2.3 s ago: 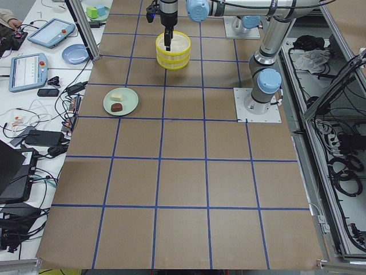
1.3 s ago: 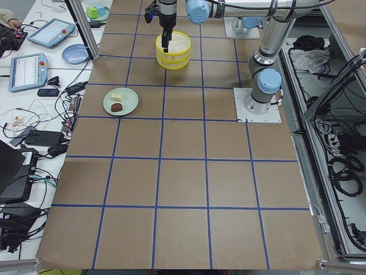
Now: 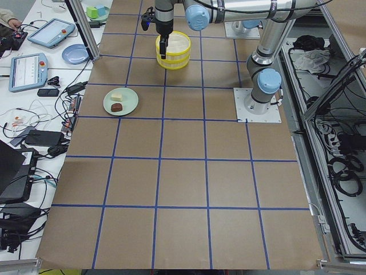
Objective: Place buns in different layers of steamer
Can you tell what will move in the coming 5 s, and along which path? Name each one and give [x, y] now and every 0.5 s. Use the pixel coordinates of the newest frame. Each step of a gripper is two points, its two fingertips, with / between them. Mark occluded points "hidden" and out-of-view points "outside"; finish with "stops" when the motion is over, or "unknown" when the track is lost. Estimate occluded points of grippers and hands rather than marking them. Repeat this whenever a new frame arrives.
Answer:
yellow steamer layer: [173, 46] [173, 46] [173, 46] [173, 46] [174, 46] [173, 43] [170, 32] [169, 24] [171, 18] [173, 12] [173, 10]
robot's left gripper: [164, 59]/[166, 47] [163, 60]/[165, 49] [152, 67]/[155, 56] [132, 78]/[136, 66] [122, 92]/[128, 80] [116, 98]/[123, 87] [117, 102]/[124, 91] [116, 98]/[122, 87] [116, 97]/[123, 86] [116, 98]/[122, 87] [117, 100]/[123, 90]
robot's right gripper: outside outside outside [172, 22]/[173, 14] [174, 36]/[175, 29] [175, 35]/[175, 34] [170, 27]/[170, 26] [171, 8]/[171, 8] outside stops

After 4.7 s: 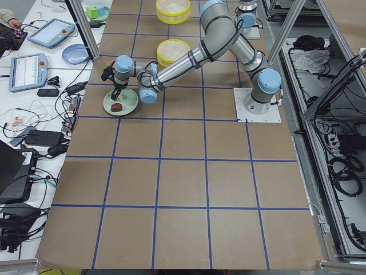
pale yellow bun: [117, 97] [118, 95] [119, 89] [123, 70] [136, 57] [156, 48] [171, 44] [173, 50] [175, 55] hidden hidden
yellow steamer layer: [173, 10] [173, 10] [173, 10] [173, 10] [173, 10] [173, 10] [173, 10] [173, 12] [173, 13] [173, 21] [172, 31]
robot's left gripper: [116, 99]/[123, 88] [118, 99]/[122, 92] [119, 93]/[119, 92] [122, 74]/[122, 72] [138, 54]/[138, 53] [158, 45]/[158, 44] [173, 44]/[173, 43] [181, 51]/[178, 44] [179, 55]/[176, 46] [167, 60]/[165, 50] [151, 76]/[150, 65]
robot's right gripper: outside outside outside outside outside outside [173, 0]/outside [173, 1]/[173, 0] [173, 2]/[173, 1] [174, 9]/[174, 8] [174, 22]/[174, 21]

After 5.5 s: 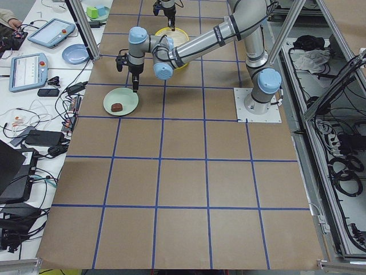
brown bun: [117, 107] [117, 107] [117, 107] [116, 106] [116, 105] [119, 91] [121, 78] [124, 64] [125, 62] [126, 60] [129, 58]
robot's left gripper: [134, 93]/[133, 82] [125, 104]/[124, 93] [119, 110]/[119, 98] [120, 112]/[120, 101] [120, 109]/[120, 105] [120, 99]/[120, 97] [124, 81]/[124, 79] [129, 67]/[129, 65] [130, 65]/[130, 63] [131, 63]/[131, 61] [134, 61]/[133, 59]

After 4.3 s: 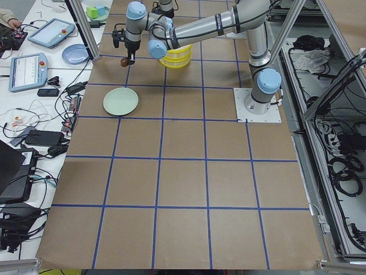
brown bun: [125, 61] [128, 59] [132, 55] [142, 48] [152, 40] [161, 35] [168, 37] [173, 40] [175, 43] stops
robot's left gripper: [130, 65]/[130, 63] [133, 61]/[132, 60] [134, 60]/[134, 58] [136, 53]/[136, 51] [150, 39]/[150, 37] [166, 37]/[165, 35] [174, 38]/[174, 37] [176, 40]/[171, 30] [168, 41]/[163, 29] [159, 50]/[158, 37] [163, 48]/[162, 35]
robot's right gripper: [172, 34]/[172, 33] [173, 34]/[173, 33] [172, 33]/[171, 28] [169, 12]/[168, 3] outside outside outside outside outside outside outside

